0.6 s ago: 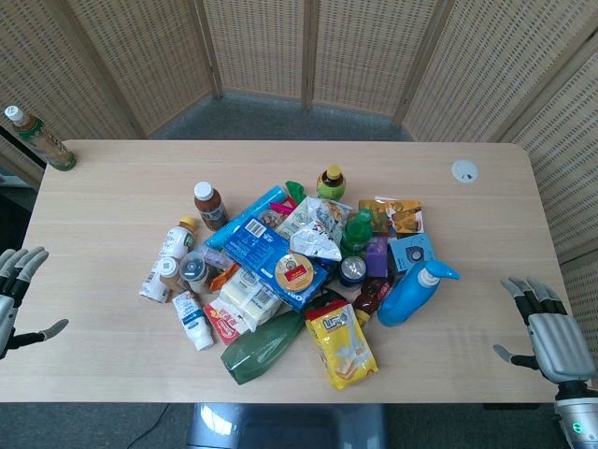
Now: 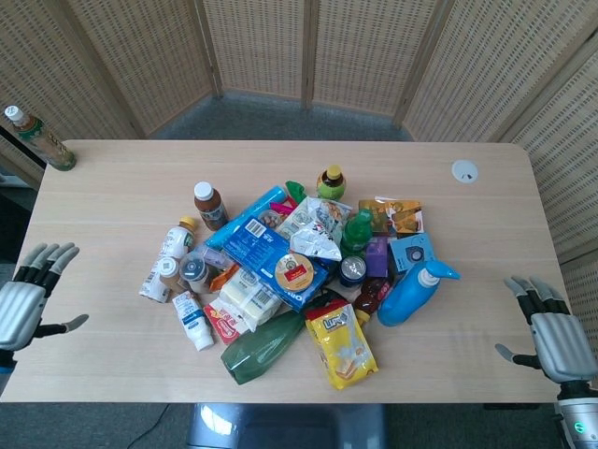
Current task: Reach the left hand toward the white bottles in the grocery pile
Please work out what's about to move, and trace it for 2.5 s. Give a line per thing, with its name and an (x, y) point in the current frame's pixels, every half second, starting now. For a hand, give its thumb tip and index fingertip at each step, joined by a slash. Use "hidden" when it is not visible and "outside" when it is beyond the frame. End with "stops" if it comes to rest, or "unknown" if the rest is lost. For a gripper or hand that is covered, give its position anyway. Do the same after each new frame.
beige drink bottle with white cap: (174, 276) (174, 276) (174, 276) (174, 279) (160, 253) (126, 212)
left robot hand: (88, 316)/(79, 249) (143, 296)/(150, 232) (166, 296)/(173, 235) (178, 295)/(180, 255) (162, 270)/(162, 234) (134, 236)/(126, 190)

